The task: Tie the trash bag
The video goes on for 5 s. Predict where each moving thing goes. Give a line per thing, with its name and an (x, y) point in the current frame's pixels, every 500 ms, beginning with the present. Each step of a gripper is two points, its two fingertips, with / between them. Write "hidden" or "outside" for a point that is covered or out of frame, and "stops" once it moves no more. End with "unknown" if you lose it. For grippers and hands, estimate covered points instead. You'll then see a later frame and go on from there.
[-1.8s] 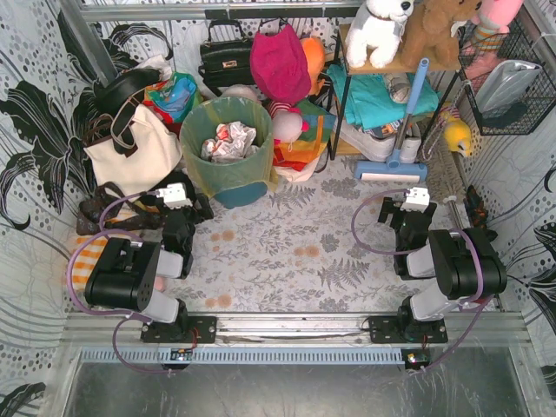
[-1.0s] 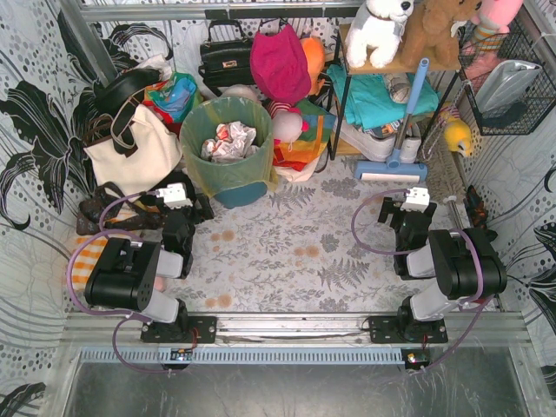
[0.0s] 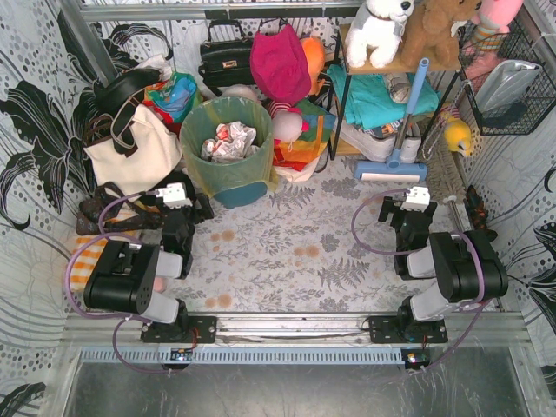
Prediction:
robot's left gripper: (178, 198)/(205, 194) (160, 189)/(188, 177) (148, 170)/(177, 153) (149, 166)/(180, 154) (148, 171)/(180, 159) (150, 170)/(182, 159) (156, 168)/(188, 159) (157, 128)/(191, 118) (165, 134)/(192, 124) (174, 136)/(189, 130) (174, 138)/(186, 133)
robot's right gripper: (389, 201)/(418, 204) (393, 187)/(423, 191) (387, 159)/(415, 167) (340, 138)/(362, 145) (290, 123)/(306, 126) (273, 120)/(282, 122) (266, 117)/(272, 118) (270, 116)/(276, 117) (272, 109)/(277, 110) stops

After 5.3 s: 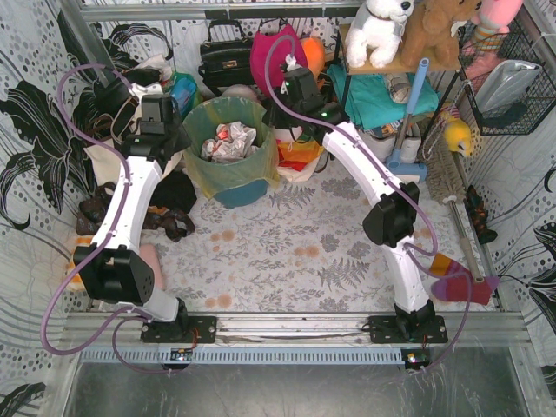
teal trash bin: (228, 152) (228, 153) (239, 165) (257, 185) (276, 205) (295, 225) (299, 229) stops
yellow plastic trash bag with crumpled paper: (228, 146) (228, 146) (239, 160) (257, 180) (276, 200) (295, 220) (299, 225) stops
robot's left gripper: (176, 139)/(184, 136) (181, 139)/(181, 139) (190, 154)/(190, 154) (225, 180)/(226, 180) (252, 211)/(252, 211) (247, 216)/(265, 218) (217, 191)/(242, 187) (213, 235)/(233, 226) (237, 258)/(252, 251) (246, 263)/(259, 257) (252, 265)/(262, 260)
robot's right gripper: (266, 116)/(269, 117) (265, 117)/(267, 117) (273, 137)/(274, 137) (316, 180)/(317, 180) (343, 215)/(344, 215) (334, 215)/(347, 216) (347, 180)/(369, 185) (370, 193)/(389, 201) (359, 221)/(374, 229) (352, 226)/(364, 232) (351, 235)/(362, 241)

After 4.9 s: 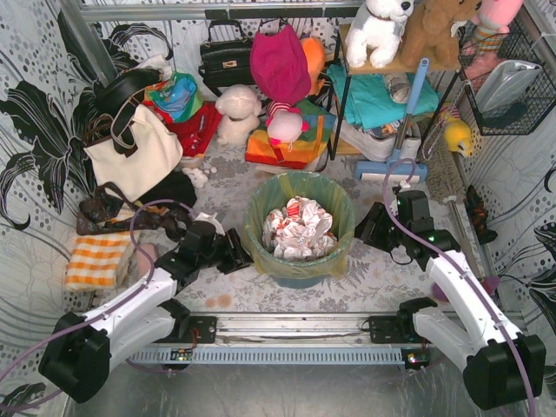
robot's left gripper: (251, 265)/(262, 260) (254, 266)/(263, 262) (258, 265)/(260, 264) (259, 263)/(261, 262) (258, 258)/(258, 258) (253, 248)/(253, 248) (247, 237)/(247, 237) (244, 230)/(244, 230) (239, 226)/(239, 226) (227, 227)/(227, 227) (228, 221)/(228, 221)
robot's right gripper: (351, 233)/(362, 239) (349, 242)/(360, 248) (338, 252)/(346, 258) (335, 259)/(339, 263) (338, 259)/(338, 259) (344, 243)/(344, 243) (348, 234)/(348, 234) (351, 222)/(351, 222) (361, 227)/(361, 227) (366, 234)/(366, 234) (364, 219)/(364, 219)

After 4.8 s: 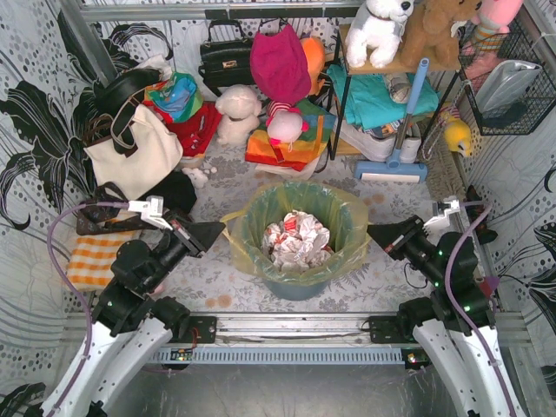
teal trash bin: (298, 241) (297, 235) (299, 227) (301, 222) (302, 221) (299, 217) stops
yellow plastic trash bag with crumpled paper: (299, 233) (299, 223) (300, 214) (298, 208) (291, 208) (288, 198) (288, 192) (292, 190) (289, 181) (295, 184) (298, 186)
robot's left gripper: (225, 224)/(225, 224) (239, 205)/(239, 205) (263, 189)/(263, 189) (276, 187)/(276, 187) (274, 176)/(274, 176) (265, 160)/(265, 160) (256, 150)/(256, 150) (246, 146)/(246, 146) (229, 118)/(229, 118) (235, 114)/(245, 120) (250, 143)/(266, 153)
robot's right gripper: (365, 226)/(365, 226) (355, 200)/(355, 200) (326, 187)/(326, 187) (304, 187)/(304, 187) (298, 173)/(298, 173) (308, 161)/(308, 161) (323, 152)/(323, 152) (331, 139)/(331, 139) (329, 104)/(329, 104) (324, 124)/(338, 118) (320, 152)/(334, 146)

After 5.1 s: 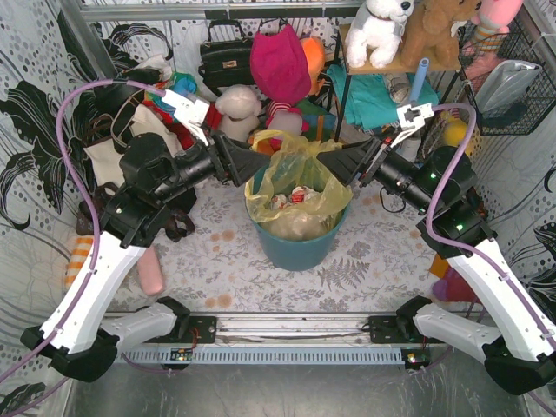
yellow plastic trash bag with crumpled paper: (298, 186) (296, 185) (298, 188) (295, 183) (283, 171) (286, 174) (286, 177) (286, 177) (294, 176) (290, 175) (289, 175)
robot's left gripper: (254, 147)/(270, 156) (237, 145)/(257, 151) (267, 156)/(275, 162) (281, 108)/(284, 120) (212, 100)/(225, 110) (237, 118)/(252, 126) (249, 129)/(263, 137) (254, 123)/(265, 132) (248, 106)/(260, 118) (248, 126)/(259, 132) (242, 112)/(252, 117)
robot's right gripper: (320, 154)/(332, 148) (319, 161)/(333, 155) (318, 166)/(326, 164) (307, 105)/(311, 103) (321, 112)/(326, 109) (314, 128)/(326, 121) (283, 129)/(292, 123) (281, 99)/(282, 98) (330, 114)/(331, 111) (318, 129)/(322, 127) (306, 112)/(309, 109)

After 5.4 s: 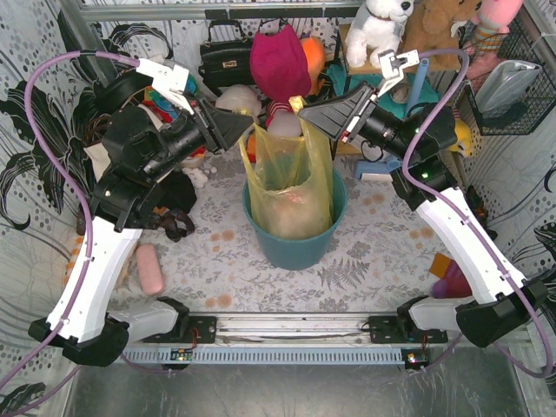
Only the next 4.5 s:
robot's left gripper: (244, 114)/(251, 117) (245, 115)/(250, 116) (243, 119)/(256, 125) (254, 139)/(265, 148) (270, 136)/(277, 146) (271, 118)/(276, 131) (257, 105)/(263, 121) (255, 97)/(263, 112) (254, 128)/(264, 142) (253, 143)/(260, 154)
robot's right gripper: (301, 109)/(303, 106) (296, 109)/(299, 107) (292, 128)/(303, 119) (299, 135)/(313, 119) (291, 159)/(297, 147) (288, 113)/(280, 100) (316, 119)/(314, 102) (302, 99)/(304, 89) (301, 131)/(305, 123) (300, 134)/(303, 129)

